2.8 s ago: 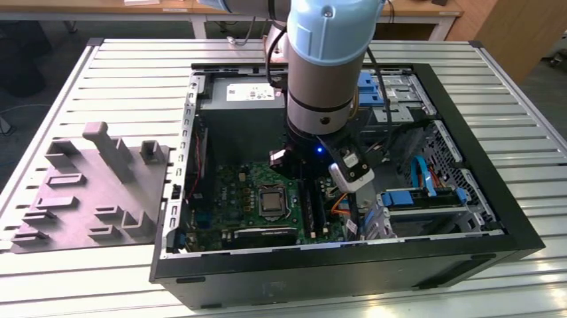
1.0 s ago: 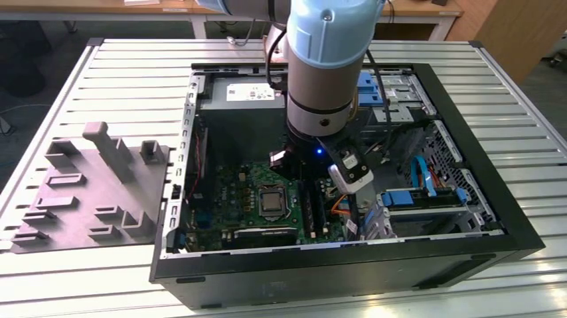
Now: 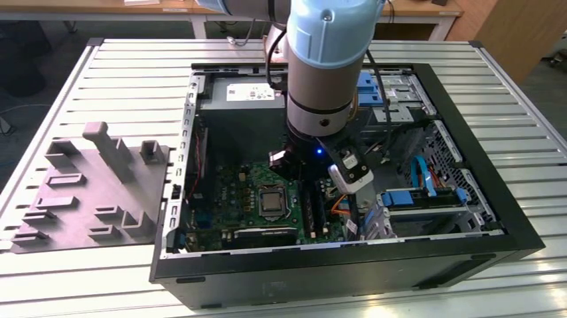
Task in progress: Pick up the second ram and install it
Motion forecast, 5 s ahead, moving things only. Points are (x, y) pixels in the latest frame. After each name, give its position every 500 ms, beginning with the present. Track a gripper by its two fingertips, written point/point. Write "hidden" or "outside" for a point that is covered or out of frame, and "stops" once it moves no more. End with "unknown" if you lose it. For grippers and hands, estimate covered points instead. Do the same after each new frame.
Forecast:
gripper: (312, 190)/(306, 191) (312, 190)/(306, 190) (313, 186)/(307, 186) (314, 182)/(308, 182) (315, 182)/(308, 182) (315, 182)/(308, 182) (314, 182)/(309, 182) stops

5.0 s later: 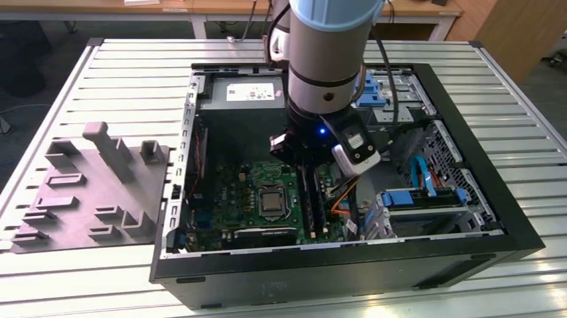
gripper: (311, 179)/(311, 179) (310, 175)/(310, 176) (309, 171)/(309, 171) stops

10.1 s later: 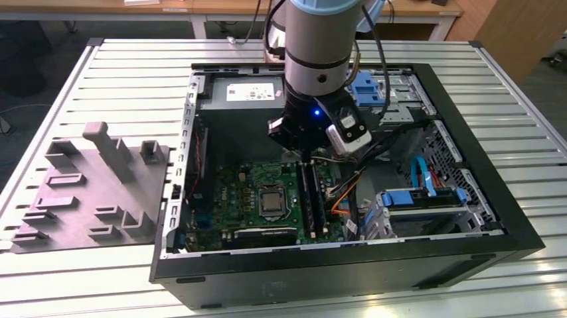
gripper: (308, 163)/(307, 163) (308, 166)/(308, 166) (309, 172)/(309, 172) (310, 178)/(310, 178) (311, 185)/(311, 185) (312, 190)/(312, 190) (313, 196)/(313, 196) (313, 199)/(313, 199) stops

